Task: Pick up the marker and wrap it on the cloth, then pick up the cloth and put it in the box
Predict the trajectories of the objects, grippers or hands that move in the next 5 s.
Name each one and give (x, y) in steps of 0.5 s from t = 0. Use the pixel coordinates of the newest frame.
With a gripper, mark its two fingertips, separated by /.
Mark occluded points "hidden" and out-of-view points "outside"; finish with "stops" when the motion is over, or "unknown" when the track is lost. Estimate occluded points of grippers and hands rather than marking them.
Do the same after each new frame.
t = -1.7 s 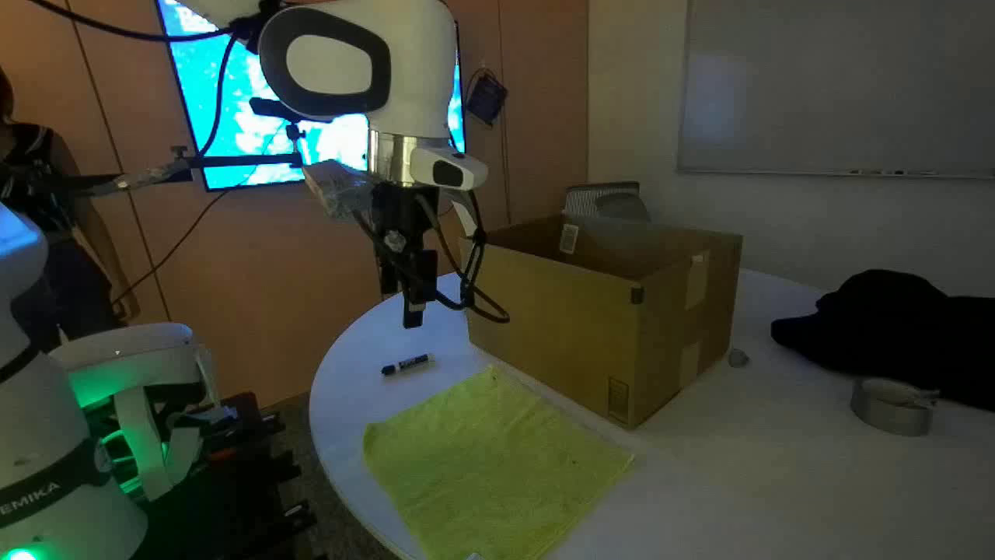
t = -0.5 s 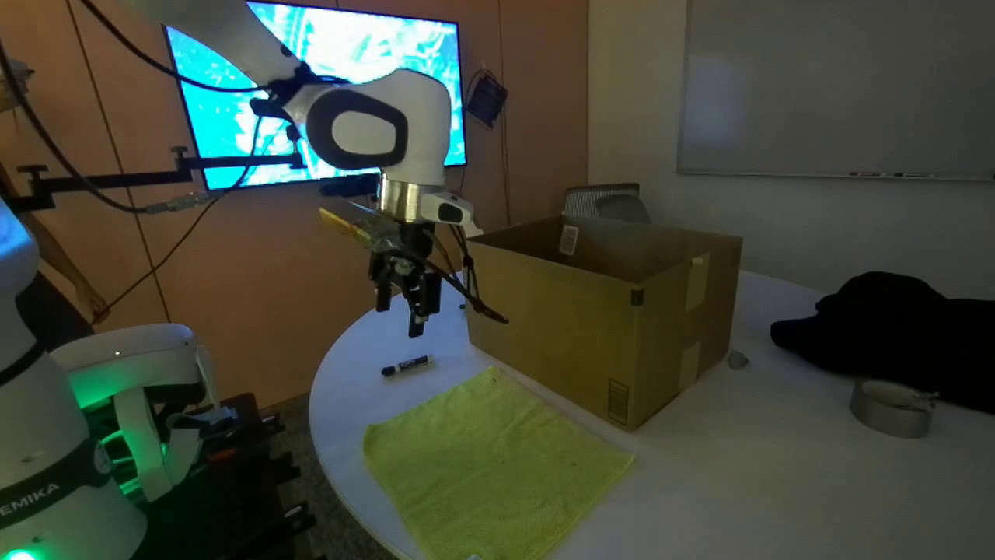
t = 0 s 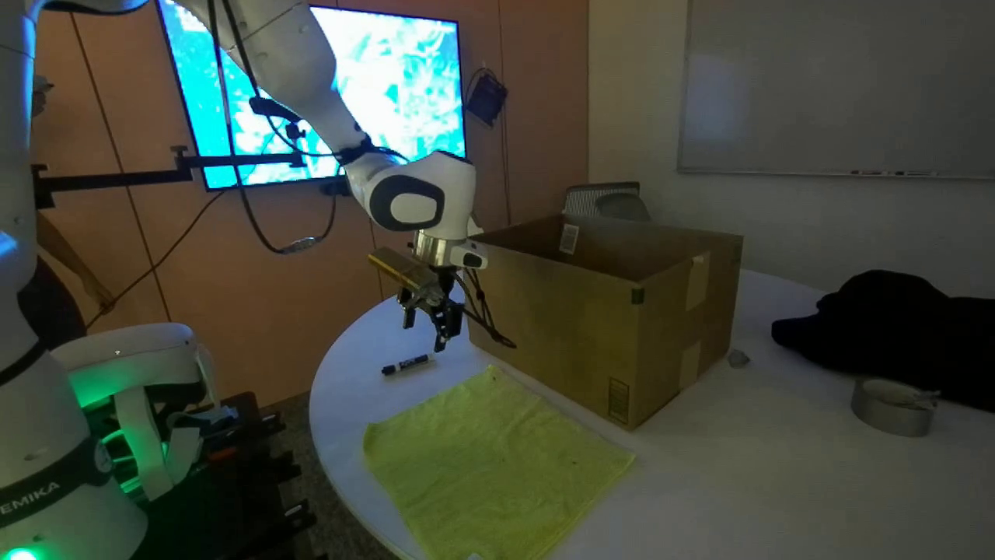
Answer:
black marker: (406, 366) (406, 366) (406, 366) (406, 366) (406, 366) (408, 367) (420, 369) (462, 381) (471, 399) (480, 418) (488, 434)
gripper: (439, 351)/(409, 330) (425, 350)/(393, 330) (403, 367)/(372, 347) (411, 372)/(384, 353) (421, 376)/(397, 364) (416, 379)/(407, 376) (423, 378)/(419, 377) (472, 397)/(467, 395) (496, 439)/(492, 436) (498, 442)/(491, 437) (508, 449)/(483, 429)

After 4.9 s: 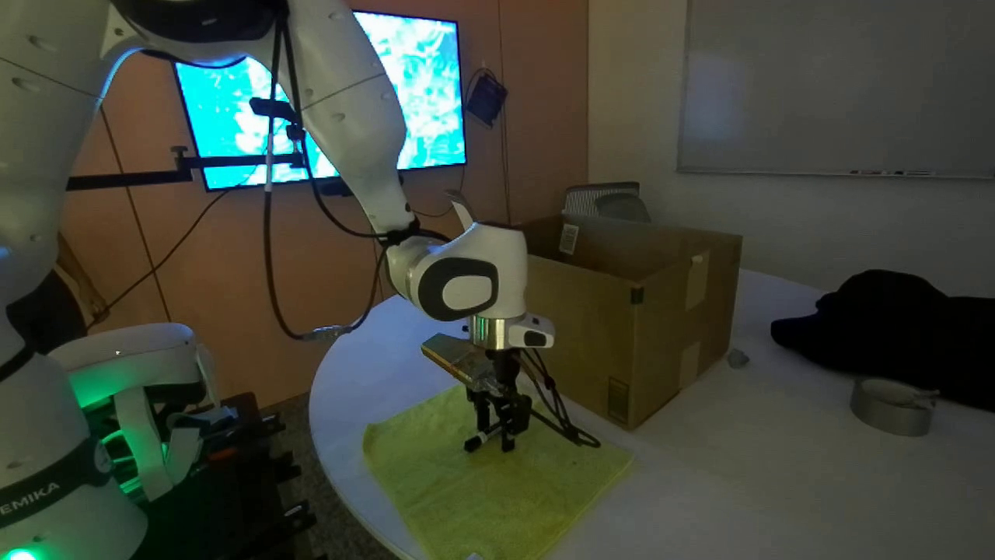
yellow cloth: (491, 468) (491, 468) (490, 467) (489, 466) (487, 463) (488, 462) (493, 466) (499, 475) (504, 482) stops
gripper: (508, 449)/(485, 431) (494, 441)/(462, 415) (462, 419)/(432, 396) (453, 414)/(424, 394) (458, 416)/(432, 402) (456, 412)/(447, 406) (477, 404)/(473, 401) (514, 405)/(511, 401) (548, 446)/(546, 439) (537, 471)/(533, 446) (496, 447)/(484, 407)

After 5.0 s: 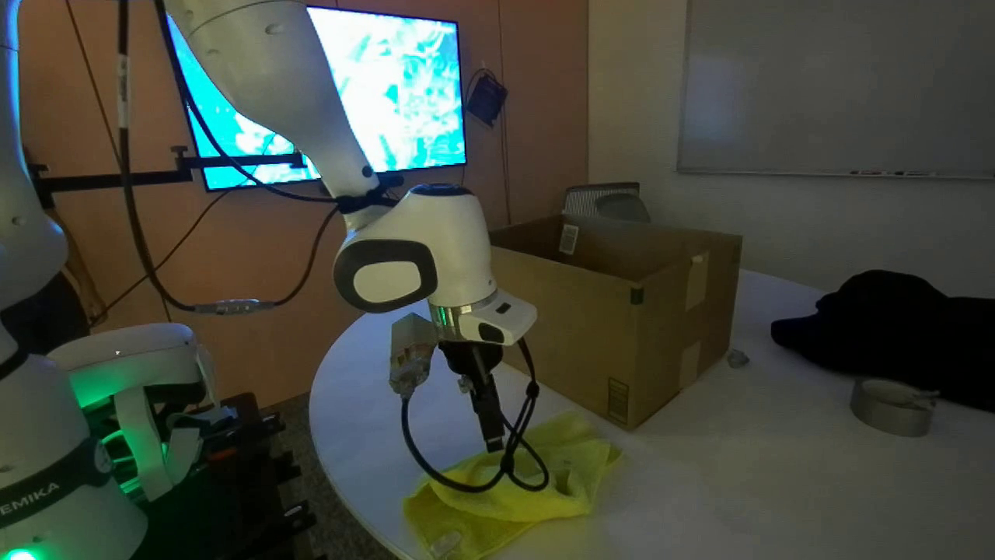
yellow cloth: (510, 487) (510, 487) (510, 487) (510, 487) (515, 487) (522, 486) (532, 481) (544, 473) (562, 456) (554, 442) (560, 443)
gripper: (496, 447)/(484, 407) (446, 471)/(432, 430) (430, 502)/(412, 459) (438, 535)/(413, 490) (455, 544)/(433, 509) (456, 537)/(450, 528) (466, 528)/(462, 524) (491, 485)/(487, 482) (526, 424)/(522, 421) (533, 394)/(529, 392) (545, 407)/(542, 405)

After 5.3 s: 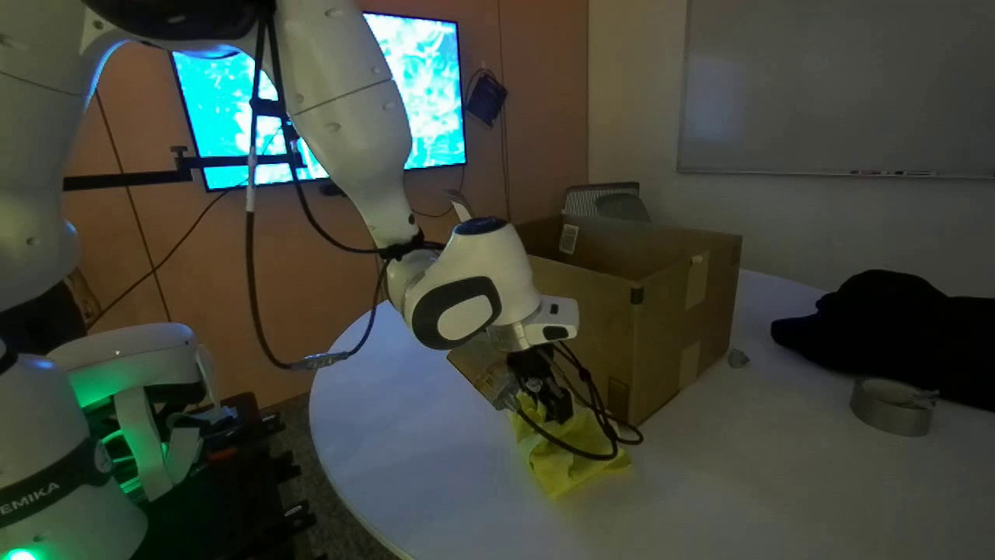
yellow cloth: (567, 446) (566, 445) (566, 444) (566, 442) (566, 440) (566, 440) (567, 442) (568, 445) (569, 446) (570, 443) (572, 420)
gripper: (553, 420)/(549, 416) (572, 439)/(550, 422) (585, 448)/(548, 418) (572, 432)/(534, 399) (559, 404)/(519, 373) (557, 416)/(517, 387) (567, 445)/(528, 417) (573, 458)/(534, 431) (560, 460)/(543, 448) (550, 454)/(547, 452) (558, 421)/(554, 419)

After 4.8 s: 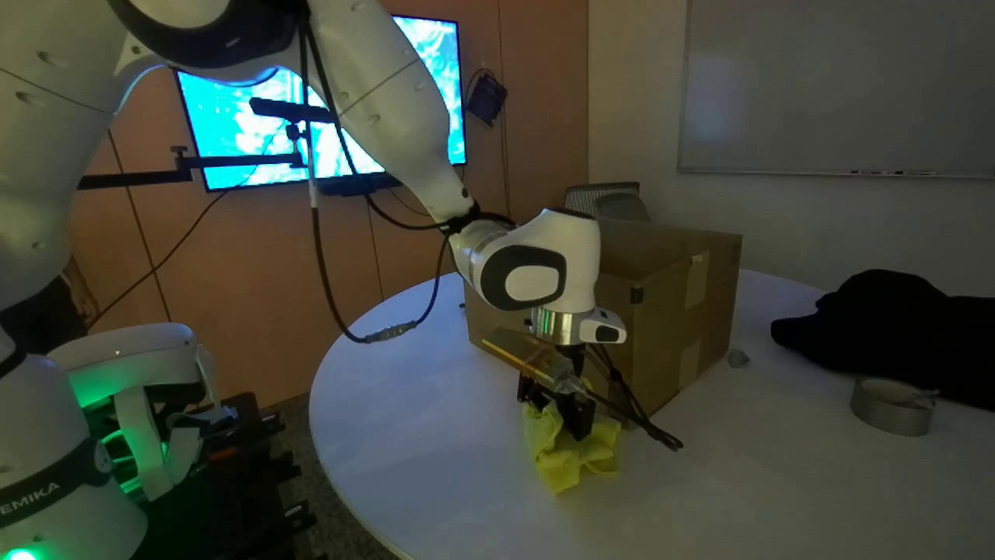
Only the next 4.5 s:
yellow cloth: (571, 440) (575, 389) (596, 342) (618, 294) (632, 262) (637, 243) (636, 221) (573, 247) hidden hidden
gripper: (555, 441)/(550, 437) (565, 387)/(560, 385) (593, 329)/(589, 327) (621, 277)/(617, 275) (642, 236)/(639, 234) (656, 222)/(653, 220) (641, 205)/(638, 203) (580, 241)/(574, 238) (516, 231)/(493, 225) (511, 210)/(478, 209)

